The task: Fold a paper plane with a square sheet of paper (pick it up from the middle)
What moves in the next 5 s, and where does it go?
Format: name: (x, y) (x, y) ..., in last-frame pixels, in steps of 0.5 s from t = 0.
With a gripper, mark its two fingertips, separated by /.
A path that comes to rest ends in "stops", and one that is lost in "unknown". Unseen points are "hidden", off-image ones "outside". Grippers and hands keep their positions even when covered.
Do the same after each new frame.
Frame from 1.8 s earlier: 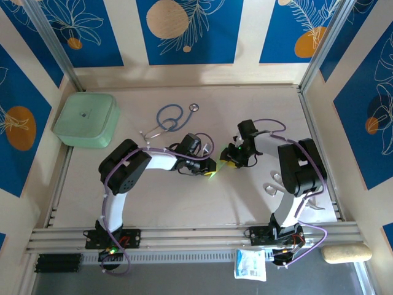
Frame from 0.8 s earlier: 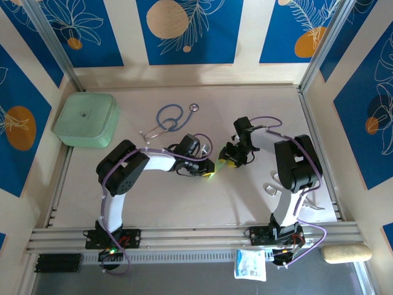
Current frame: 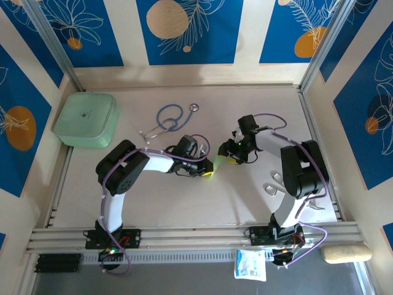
robot's left gripper: (213, 171)/(214, 171) (212, 171)/(214, 170) (208, 170)/(213, 168) (211, 170)/(216, 169) (210, 171)/(216, 172) (211, 172)/(214, 172) (211, 172)/(213, 172) (210, 171)/(213, 171) (208, 171)/(213, 171) (208, 172)/(209, 172) (205, 169)/(210, 168)

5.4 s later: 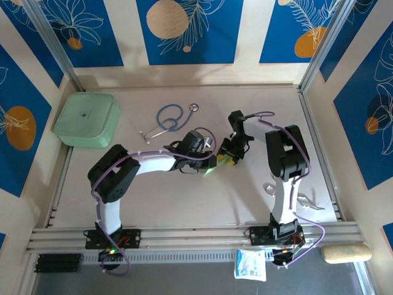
robot's right gripper: (221, 162)/(228, 165) (221, 162)/(228, 165) (221, 162)/(228, 165) (220, 159)/(228, 164) (227, 154)/(234, 159) (219, 152)/(221, 153) (216, 157)/(218, 158) stops

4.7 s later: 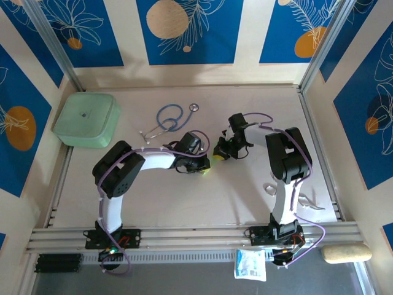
green paper plane: (217, 157) (216, 156) (216, 156) (215, 157) (214, 159) (208, 163) (209, 160) stops
robot's left gripper: (209, 167)/(209, 167) (214, 161)/(215, 161) (211, 167)/(211, 167) (205, 174)/(205, 174) (201, 173)/(202, 173) (202, 170)/(202, 170) (200, 171)/(201, 171) (200, 171)/(200, 171) (201, 171)/(201, 171) (202, 171)/(202, 171) (202, 168)/(204, 167)
robot's right gripper: (215, 157)/(216, 158) (215, 157)/(216, 158) (215, 157)/(216, 158) (215, 157)/(216, 158) (211, 160)/(211, 160) (206, 163)/(207, 164) (211, 158)/(212, 158) (208, 163)/(209, 163) (215, 156)/(215, 156) (222, 148)/(223, 148) (232, 134)/(235, 136)

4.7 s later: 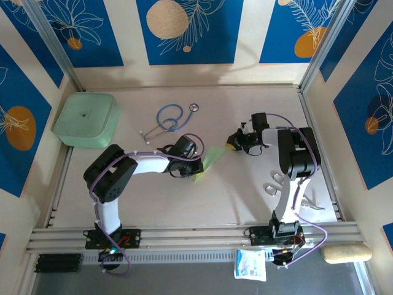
green paper plane: (211, 159) (211, 160) (210, 161) (210, 162) (209, 162) (199, 158) (185, 157) (187, 162) stops
robot's left gripper: (202, 171)/(202, 171) (195, 156)/(203, 154) (157, 152)/(178, 150) (149, 159)/(170, 156) (150, 157)/(171, 155) (143, 158)/(163, 154) (139, 161)/(157, 153) (156, 164)/(166, 157) (175, 161)/(182, 157) (181, 158)/(183, 157) (179, 157)/(179, 157)
robot's right gripper: (227, 144)/(227, 144) (230, 132)/(235, 136) (213, 156)/(224, 160) (207, 160)/(218, 164) (213, 162)/(217, 164) (208, 156)/(208, 156) (187, 156)/(187, 156) (194, 161)/(196, 162) (195, 161)/(197, 162) (195, 161)/(197, 162) (198, 160)/(199, 160)

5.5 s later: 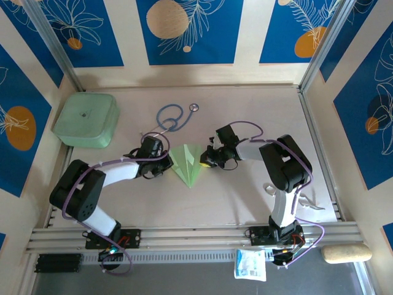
robot's left gripper: (171, 164)/(172, 164) (169, 163)/(173, 161) (179, 171)/(183, 169) (183, 170)/(186, 168) (181, 172)/(186, 170) (183, 171)/(187, 168) (189, 170)/(194, 167) (189, 172)/(196, 170) (189, 172)/(194, 171) (188, 171)/(190, 171) (185, 168)/(186, 168)
robot's right gripper: (201, 162)/(201, 163) (200, 162)/(201, 162) (200, 162)/(200, 163) (200, 162)/(200, 163) (200, 163)/(200, 163) (200, 163)/(201, 163) (200, 162)/(200, 163) (199, 161)/(199, 161) (197, 161)/(198, 161) (199, 158)/(204, 161) (212, 147)/(220, 152)

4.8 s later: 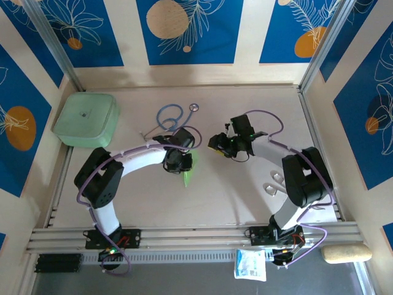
green paper plane: (188, 161) (187, 164) (191, 154) (195, 145) (199, 137) (197, 135) (196, 134) stops
robot's left gripper: (185, 169)/(187, 169) (183, 173)/(185, 173) (183, 174)/(186, 174) (186, 165)/(186, 165) (197, 145)/(198, 145) (194, 145)/(198, 145) (191, 145)/(196, 146) (189, 145)/(197, 145) (188, 141)/(198, 140) (174, 126)/(189, 123) (111, 144)/(133, 135)
robot's right gripper: (210, 147)/(217, 151) (214, 148)/(222, 153) (214, 148)/(222, 153) (216, 146)/(225, 151) (229, 137)/(241, 143) (231, 138)/(242, 144) (230, 140)/(241, 146) (229, 140)/(240, 146) (229, 140)/(240, 146) (232, 128)/(245, 135) (244, 113)/(264, 118)

